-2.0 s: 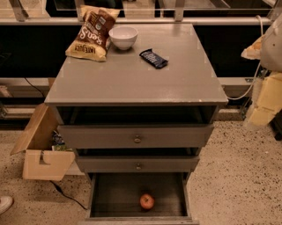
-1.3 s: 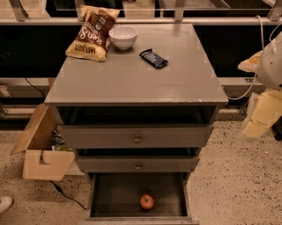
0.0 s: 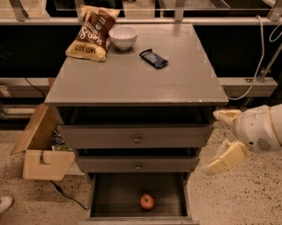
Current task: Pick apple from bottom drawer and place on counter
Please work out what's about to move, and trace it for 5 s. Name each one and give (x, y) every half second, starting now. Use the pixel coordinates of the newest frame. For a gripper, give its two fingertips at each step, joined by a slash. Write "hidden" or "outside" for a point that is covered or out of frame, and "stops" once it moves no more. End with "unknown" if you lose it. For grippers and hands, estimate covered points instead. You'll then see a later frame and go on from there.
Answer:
robot gripper with yellow fingers: (214, 113)/(204, 171) (214, 122)/(204, 178) (217, 145)/(203, 195) (205, 164)/(194, 211) (185, 180)/(179, 223) (182, 183)/(178, 223) (176, 189)/(177, 223) (174, 188)/(174, 223) (173, 185)/(172, 222) (172, 182)/(168, 219) (169, 178)/(162, 212)

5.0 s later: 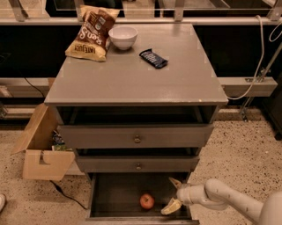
red apple: (147, 201) (147, 201) (147, 201) (147, 201) (147, 201) (147, 199) (147, 199) (150, 198) (158, 192) (157, 194) (163, 194)
robot gripper with yellow fingers: (169, 178)/(162, 212) (162, 178)/(153, 210) (155, 179)/(145, 211) (151, 182)/(142, 214) (149, 185)/(141, 212) (147, 189)/(141, 208) (146, 190)/(141, 207) (147, 189)/(144, 207) (153, 182)/(153, 201) (152, 184)/(152, 203) (158, 183)/(158, 204)

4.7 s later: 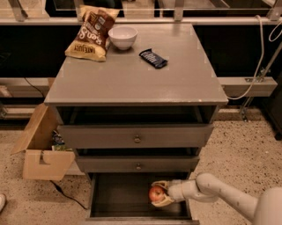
red apple: (157, 194) (167, 194) (173, 193) (179, 190) (185, 182) (204, 158) (208, 148) (205, 135) (199, 105) (195, 80) (196, 68)
robot gripper with yellow fingers: (152, 185)/(152, 203) (161, 183)/(161, 205) (167, 181)/(168, 205) (172, 178)/(174, 202) (178, 170)/(180, 195) (196, 144)/(201, 173) (199, 134)/(203, 163) (195, 121)/(200, 150) (188, 91)/(194, 120) (185, 67)/(190, 95) (187, 57)/(189, 81)

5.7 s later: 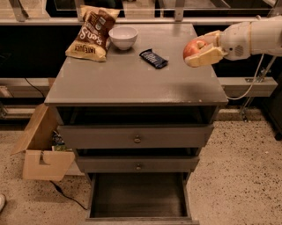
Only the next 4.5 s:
red apple: (197, 52) (194, 52) (192, 53) (190, 55) (187, 58) stops
robot gripper with yellow fingers: (190, 43)/(186, 62) (188, 43)/(184, 62) (186, 43)/(182, 61) (184, 47)/(180, 62) (182, 50)/(178, 62) (181, 53)/(176, 62) (182, 51)/(176, 61) (182, 51)/(177, 60) (182, 50)/(179, 61) (182, 49)/(180, 62)

